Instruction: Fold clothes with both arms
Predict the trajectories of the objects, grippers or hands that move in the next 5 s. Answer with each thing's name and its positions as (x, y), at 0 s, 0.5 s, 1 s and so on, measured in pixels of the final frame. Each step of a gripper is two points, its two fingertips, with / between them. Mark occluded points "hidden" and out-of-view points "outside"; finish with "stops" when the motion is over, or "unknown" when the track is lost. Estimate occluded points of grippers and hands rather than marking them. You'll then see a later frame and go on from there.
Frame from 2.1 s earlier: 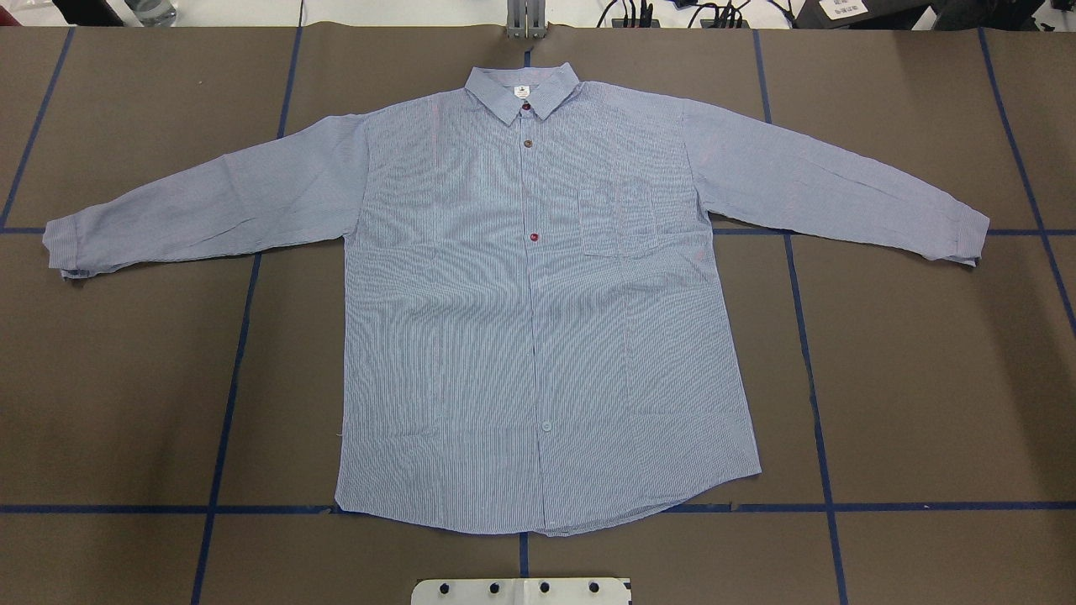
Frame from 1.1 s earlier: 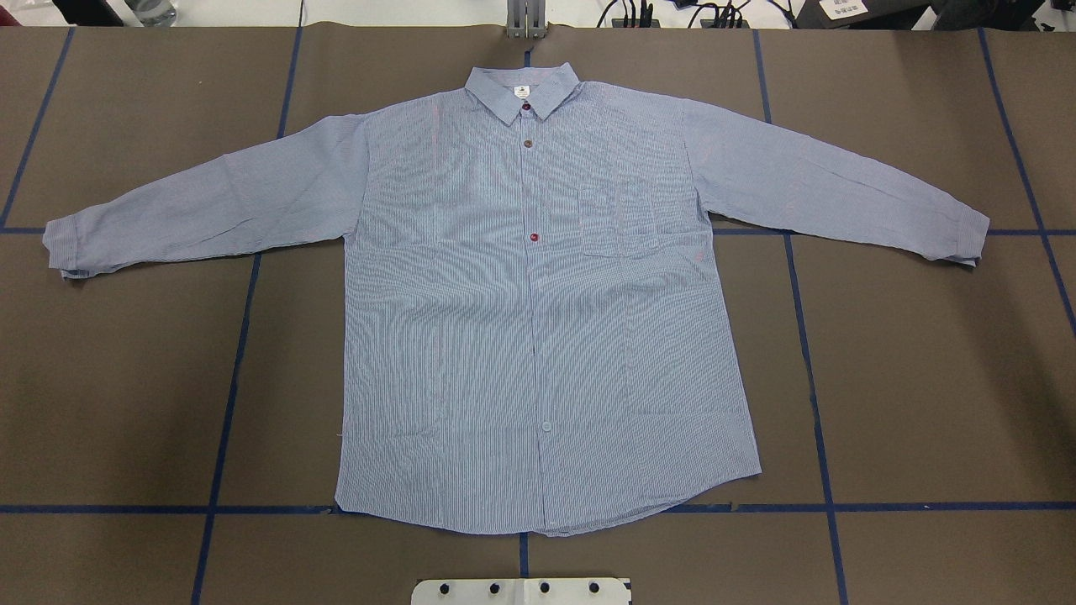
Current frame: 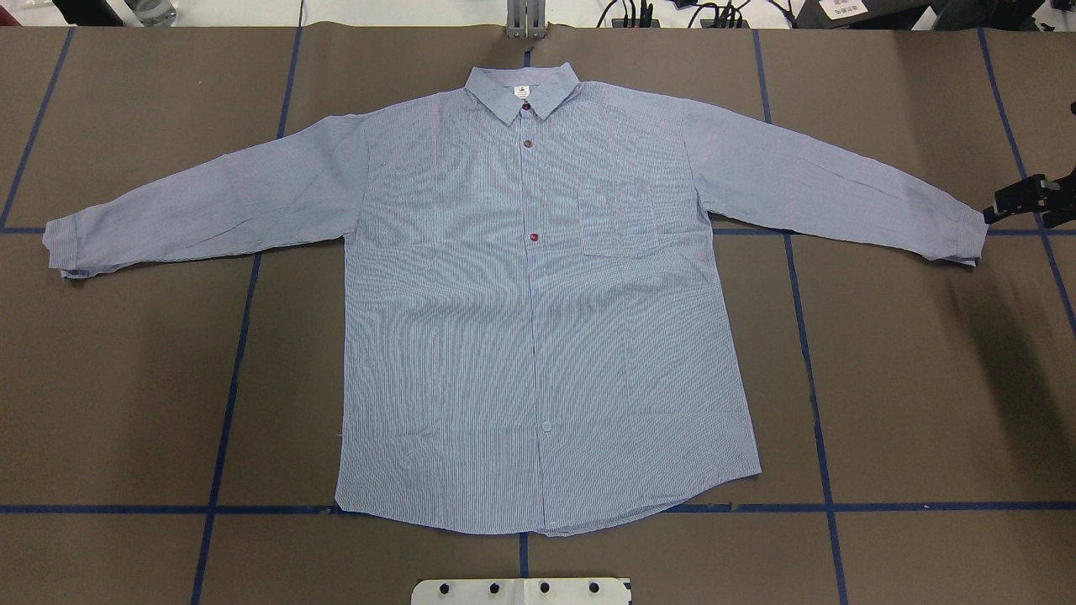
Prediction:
robot's right gripper: (986, 219)/(1042, 223) (943, 246)/(995, 246) (943, 253)/(996, 254) (956, 259)/(1005, 261) (963, 256)/(1007, 258) (958, 249)/(997, 252) (958, 248)/(995, 251) (962, 250)/(990, 252) (965, 252)/(991, 254) (967, 254)/(991, 256) (975, 251)/(976, 251)

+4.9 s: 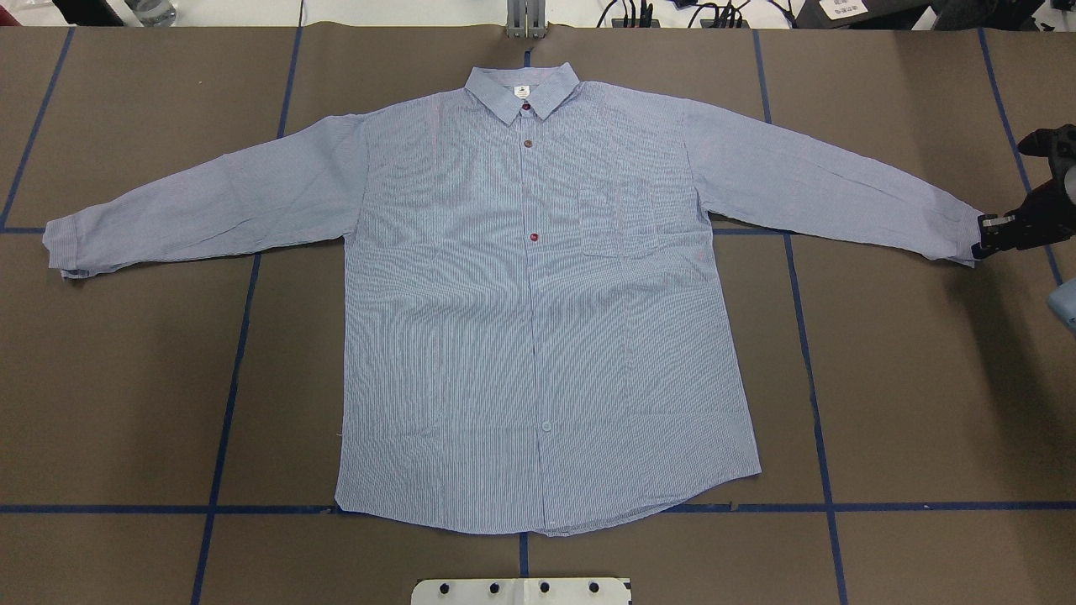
light blue striped shirt: (531, 282) (531, 282) (531, 282) (525, 284) (517, 287) (510, 290) stops
robot's right gripper: (976, 253)/(977, 253) (972, 241)/(972, 241) (969, 196)/(969, 196) (875, 115)/(876, 115) (689, 103)/(690, 103) (539, 99)/(540, 99) (472, 89)/(472, 89) (446, 131)/(446, 131) (431, 167)/(431, 167) (405, 192)/(432, 187) (388, 180)/(451, 178)

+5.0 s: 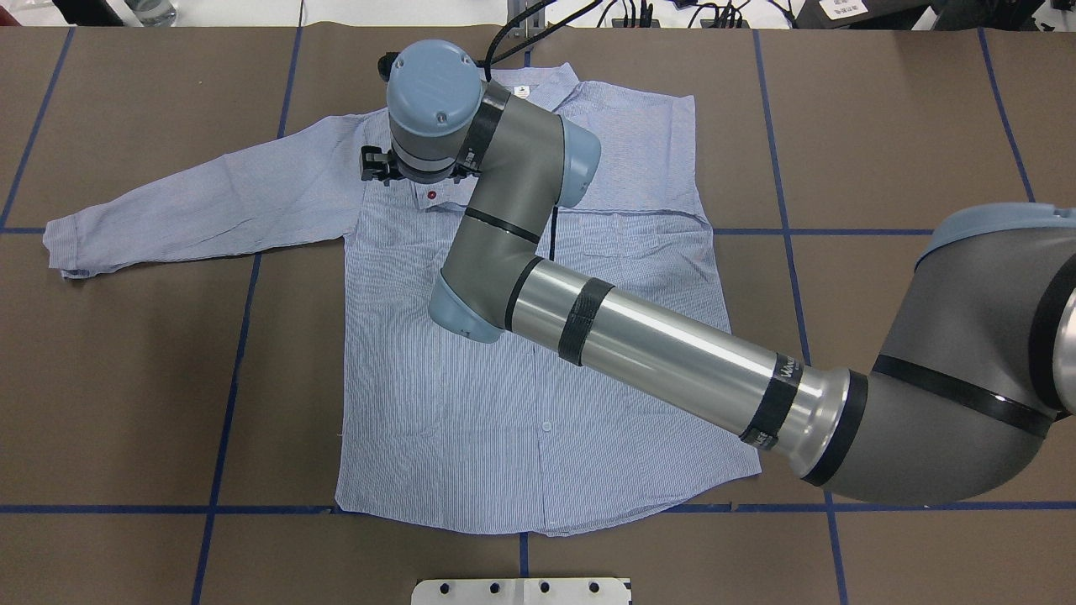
robot's left gripper: outside outside/(8, 193) outside/(53, 221) (28, 246)/(76, 240) (36, 250)/(78, 246) (37, 254)/(72, 250) (45, 254)/(65, 252) (62, 246)/(63, 246) (85, 213)/(85, 213) (157, 129)/(158, 129) (285, 94)/(286, 94)
robot's right gripper: (392, 179)/(455, 176) (460, 161)/(527, 162) (575, 152)/(645, 150) (621, 147)/(691, 147) (625, 148)/(695, 148) (638, 156)/(708, 156) (641, 158)/(711, 158) (653, 163)/(722, 162) (698, 174)/(767, 171) (779, 188)/(846, 178) (812, 195)/(879, 182)

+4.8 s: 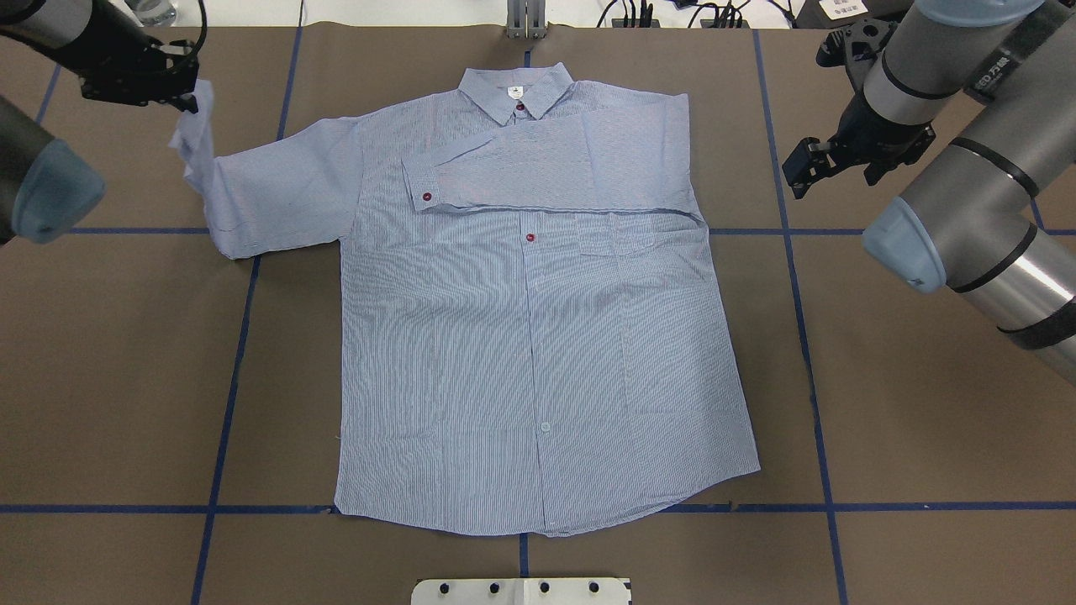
light blue striped shirt: (513, 296) (527, 299) (532, 302) stops
robot's left gripper: (215, 100)/(216, 100) (366, 94)/(367, 93) (450, 81)/(451, 80) (491, 69)/(492, 68) (510, 101)/(511, 101) (553, 170)/(554, 169) (603, 230)/(604, 230) (626, 231)/(639, 223) (600, 232)/(654, 205) (498, 233)/(551, 206) (402, 249)/(464, 228)
robot's right gripper: (802, 195)/(868, 182) (833, 179)/(899, 168) (866, 176)/(931, 165) (872, 179)/(937, 168) (874, 181)/(940, 170) (874, 182)/(940, 172) (872, 182)/(938, 172) (870, 181)/(935, 171) (864, 180)/(929, 171) (831, 218)/(893, 215) (775, 302)/(834, 306)

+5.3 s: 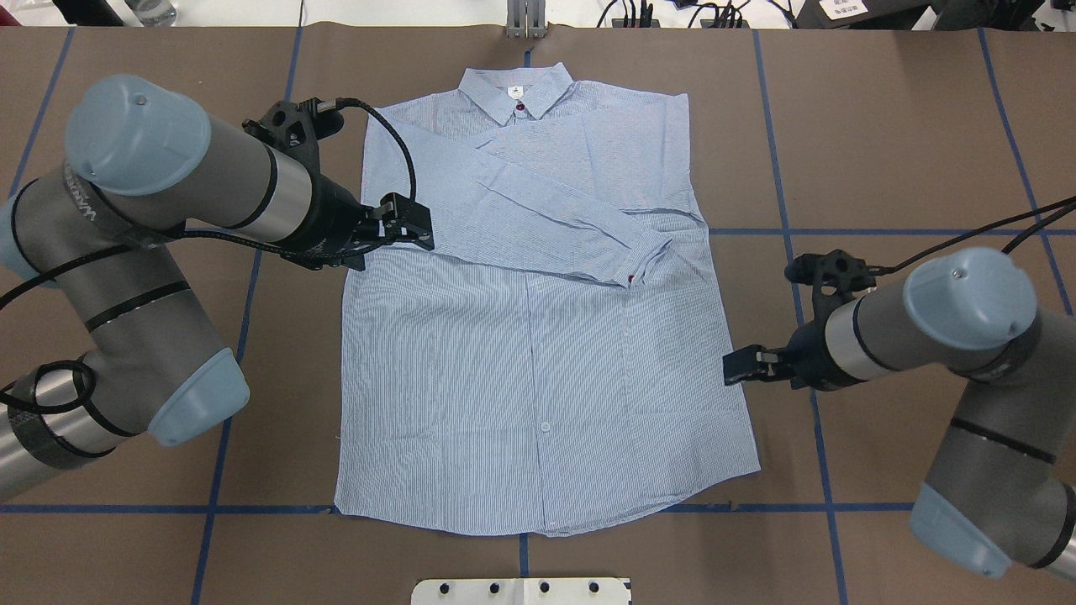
robot's left gripper: (368, 261)/(431, 243) (359, 259)/(422, 242) (361, 260)/(423, 244) (362, 260)/(422, 244) (363, 260)/(421, 244) (362, 259)/(419, 244) (351, 266)/(409, 251) (312, 323)/(373, 308) (323, 432)/(386, 413) (332, 492)/(395, 471) (327, 496)/(388, 476)
robot's right gripper: (731, 372)/(792, 375) (708, 442)/(771, 445) (714, 455)/(772, 458) (721, 458)/(770, 460) (728, 459)/(759, 460) (742, 459)/(743, 459) (736, 457)/(737, 457) (730, 444)/(731, 444) (727, 436)/(728, 436) stops

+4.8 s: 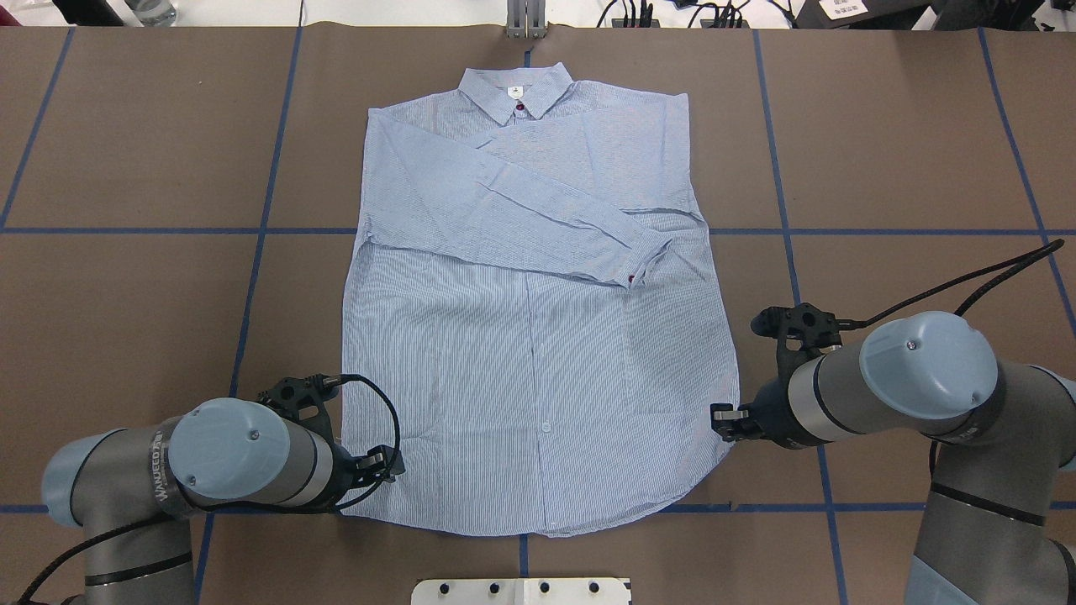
light blue striped shirt: (536, 308) (536, 308) (536, 308) (536, 308) (536, 308) (536, 308) (536, 306) (544, 315) (553, 357) (551, 401) (545, 347)
robot's left gripper: (328, 495)/(390, 475) (331, 496)/(385, 477) (337, 495)/(371, 483) (342, 495)/(364, 487) (339, 500)/(362, 492) (342, 500)/(359, 495) (356, 495)/(358, 495) (363, 494)/(364, 493) (329, 534)/(330, 533) outside (340, 493)/(341, 493)
robot's right gripper: (725, 432)/(726, 433) (728, 430)/(729, 430) (730, 427)/(732, 428) (731, 427)/(733, 427) (732, 427)/(733, 427) (733, 427)/(734, 427) (737, 420)/(738, 420) (769, 414)/(770, 414) (803, 477)/(804, 477) (810, 527)/(812, 528) (770, 409)/(772, 410)

